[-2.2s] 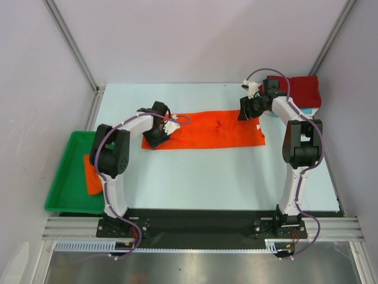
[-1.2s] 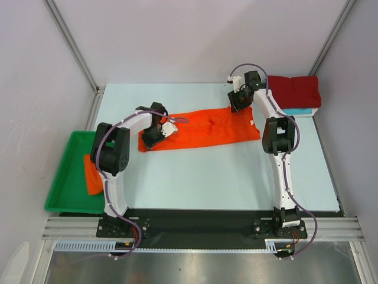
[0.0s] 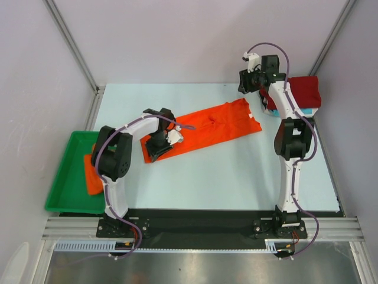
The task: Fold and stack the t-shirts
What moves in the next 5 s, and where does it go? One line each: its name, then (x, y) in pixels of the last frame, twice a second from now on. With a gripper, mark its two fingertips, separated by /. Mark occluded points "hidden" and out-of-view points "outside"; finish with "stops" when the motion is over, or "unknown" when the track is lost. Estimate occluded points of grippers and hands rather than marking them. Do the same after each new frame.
orange t-shirt: (204, 129) (204, 130) (205, 135) (205, 140) (205, 146) (206, 149) stops
robot's left gripper: (151, 157)/(154, 161) (151, 161)/(151, 161) (159, 174)/(159, 174) (173, 186)/(173, 186) (197, 192)/(197, 192) (211, 193)/(211, 193) (216, 184)/(217, 193) (198, 107)/(205, 113) (197, 118)/(203, 121) (195, 121)/(201, 123) (194, 121)/(200, 123)
robot's right gripper: (238, 91)/(245, 87) (238, 102)/(245, 99) (234, 113)/(240, 110) (225, 111)/(232, 107) (214, 103)/(220, 99) (201, 103)/(207, 99) (206, 95)/(214, 91) (232, 93)/(242, 87) (240, 114)/(251, 109) (241, 116)/(251, 111) (239, 118)/(250, 114)

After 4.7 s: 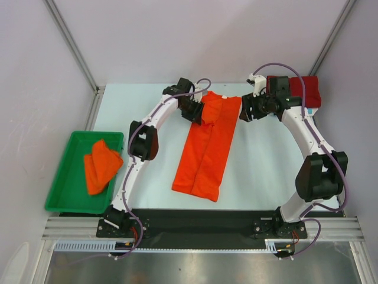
orange t-shirt: (208, 147) (208, 147) (208, 147) (208, 147) (202, 143) (196, 141) (192, 140) stops
robot's left gripper: (195, 122)/(201, 125) (194, 120)/(199, 123) (193, 121)/(196, 122) (196, 123)/(196, 123) (186, 120)/(186, 120) (180, 120)/(180, 120) (169, 120)/(174, 121) (164, 121)/(174, 123) (163, 177)/(171, 175) (166, 183)/(172, 180) (168, 184)/(172, 182)
robot's right gripper: (240, 117)/(251, 113) (239, 119)/(249, 115) (238, 121)/(248, 117) (238, 122)/(248, 118) (237, 122)/(247, 118) (236, 123)/(246, 119) (234, 122)/(244, 118) (230, 144)/(238, 146) (221, 180)/(229, 185) (209, 186)/(217, 190) (209, 186)/(215, 189)

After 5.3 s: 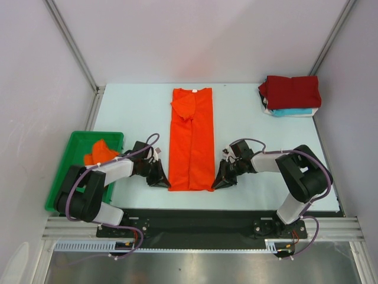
orange t-shirt: (192, 140) (192, 134) (193, 125) (193, 122) (193, 121) (193, 121) (193, 121) (193, 121) (193, 121) (195, 120) (197, 123)
robot's left gripper: (170, 186)/(170, 186) (168, 177)/(168, 177) (169, 150)/(169, 150) (172, 127)/(172, 127) (160, 124)/(174, 122) (167, 152)/(177, 147) (170, 152)/(179, 148) (172, 151)/(178, 147) (174, 150)/(176, 149) (176, 148)/(176, 148) (177, 144)/(177, 144)
robot's right gripper: (212, 188)/(213, 188) (215, 178)/(215, 178) (218, 148)/(218, 148) (213, 127)/(213, 127) (218, 130)/(225, 130) (215, 149)/(221, 151) (212, 148)/(218, 150) (211, 148)/(216, 150) (213, 149)/(215, 150) (216, 148)/(216, 148) (220, 145)/(220, 145)

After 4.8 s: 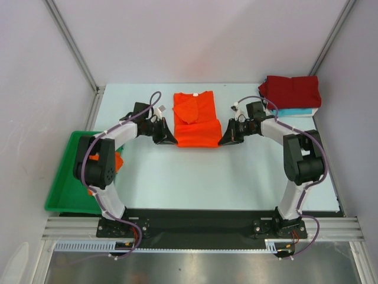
orange t-shirt: (197, 120) (197, 124) (197, 121) (197, 117) (197, 116) (197, 116) (197, 116) (197, 116) (203, 116) (225, 108) (238, 103)
robot's left gripper: (177, 143)/(177, 143) (177, 144)/(177, 144) (178, 126)/(178, 126) (173, 98)/(183, 97) (182, 93)/(191, 93) (188, 124)/(195, 121) (189, 123)/(195, 121) (189, 123)/(195, 121) (180, 111)/(189, 112) (174, 106)/(184, 109) (182, 111)/(192, 115)
robot's right gripper: (219, 144)/(219, 144) (221, 144)/(221, 144) (216, 126)/(216, 126) (208, 104)/(215, 104) (216, 105)/(224, 106) (214, 111)/(222, 113) (208, 112)/(215, 114) (208, 114)/(211, 116) (216, 115)/(216, 115) (237, 102)/(237, 102) (248, 93)/(248, 93)

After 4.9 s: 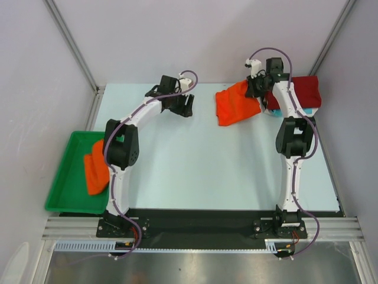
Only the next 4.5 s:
orange t-shirt: (236, 105) (252, 96) (268, 88) (277, 87) (281, 91) (287, 90) (290, 88) (293, 88) stops
robot's left gripper: (182, 110)/(191, 115) (183, 110)/(193, 115) (190, 112)/(199, 116) (191, 112)/(200, 117) (189, 115)/(199, 120) (190, 117)/(199, 123) (190, 117)/(200, 123) (190, 117)/(200, 124) (181, 106)/(196, 116) unknown
robot's right gripper: (247, 96)/(247, 96) (258, 84)/(258, 84) (276, 78)/(276, 78) (288, 77)/(288, 77) (292, 83)/(292, 83) (304, 83)/(305, 83) (308, 81)/(308, 81) (301, 81)/(322, 76) (256, 79)/(274, 75) unknown

